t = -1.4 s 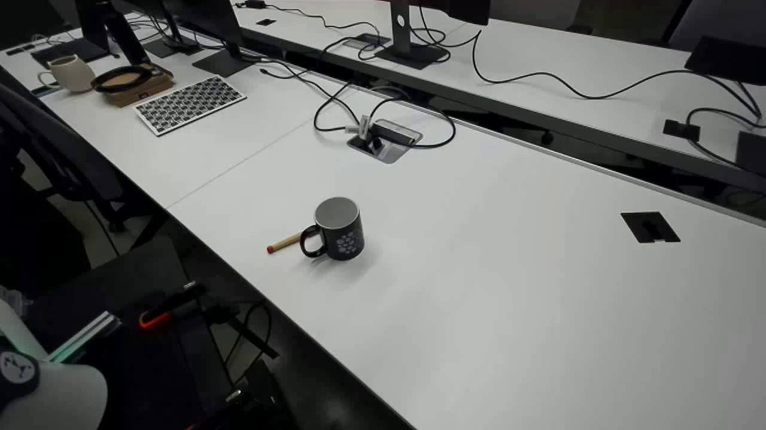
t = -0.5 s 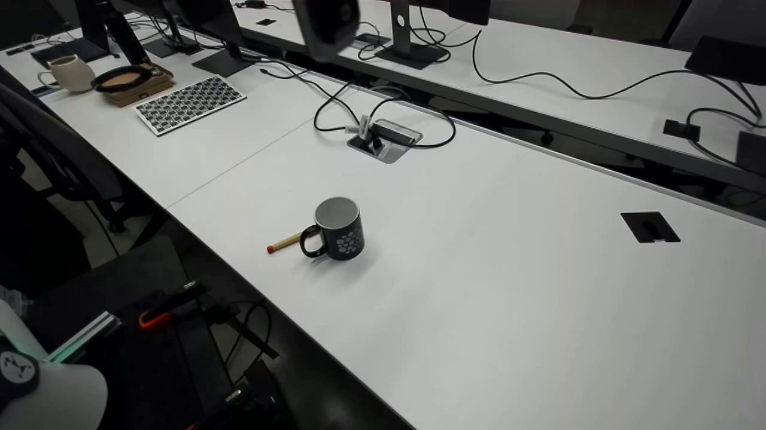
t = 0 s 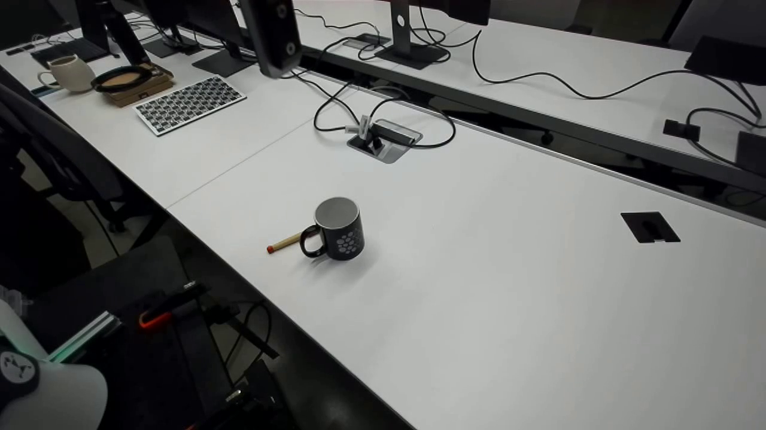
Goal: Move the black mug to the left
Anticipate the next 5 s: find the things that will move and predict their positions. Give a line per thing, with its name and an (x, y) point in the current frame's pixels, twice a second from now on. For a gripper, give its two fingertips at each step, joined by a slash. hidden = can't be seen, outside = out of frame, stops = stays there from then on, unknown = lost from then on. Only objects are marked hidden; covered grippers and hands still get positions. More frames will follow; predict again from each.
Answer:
gripper: (282, 75)/(182, 33) (281, 79)/(183, 36) (272, 100)/(199, 67) (278, 128)/(230, 98) (291, 170)/(253, 141) (292, 173)/(254, 144) (283, 188)/(253, 153) (290, 200)/(263, 167) (290, 211)/(265, 180) (300, 221)/(278, 190) (304, 232)/(283, 202)

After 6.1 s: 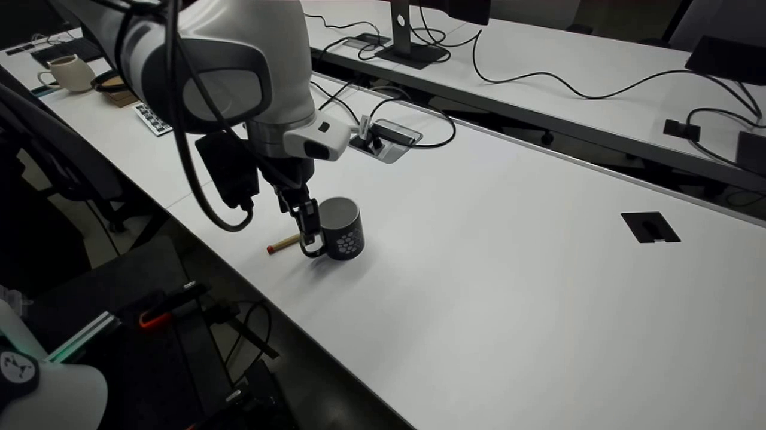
black mug: (335, 229) (335, 229) (335, 229) (335, 229) (335, 229) (335, 229) (335, 229) (335, 229) (340, 219) (348, 193) (337, 157)
gripper: (310, 242)/(289, 213) (315, 240)/(294, 211) (315, 240)/(294, 211) (315, 248)/(294, 218) (320, 247)/(300, 218) (322, 246)/(303, 219) (316, 241)/(309, 231) (315, 239)/(311, 233) (318, 235)/(314, 230) (328, 206)/(323, 202) (324, 166)/(318, 164)

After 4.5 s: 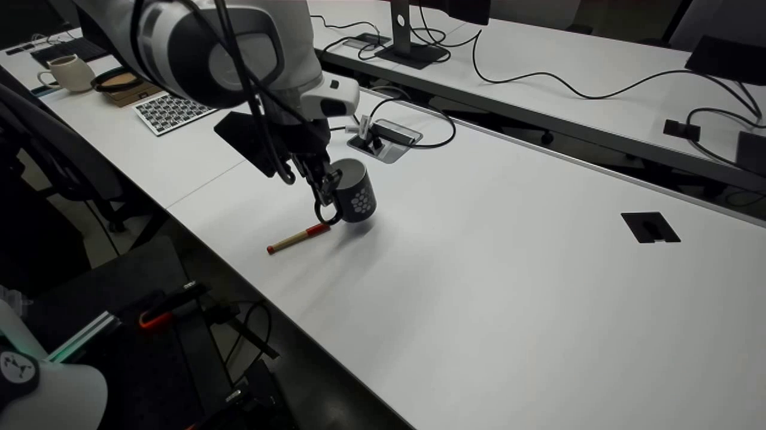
black mug: (348, 191) (336, 154) (310, 137) (287, 127) (283, 122) (292, 122) (302, 125) (308, 130) stops
gripper: (328, 204)/(323, 200) (323, 164)/(316, 162) (298, 144)/(291, 145) (279, 135)/(272, 136) (277, 129)/(270, 130) (291, 128)/(284, 130) (303, 132)/(296, 133) (307, 136)/(301, 137) (317, 130)/(300, 133) (330, 114)/(297, 119) (339, 100)/(305, 105)

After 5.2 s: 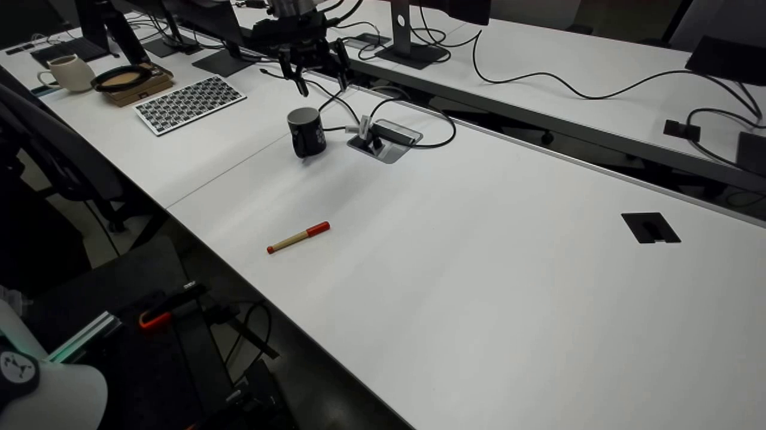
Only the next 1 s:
gripper: (344, 91)/(309, 96) (362, 83)/(327, 87) (381, 106)/(345, 106)

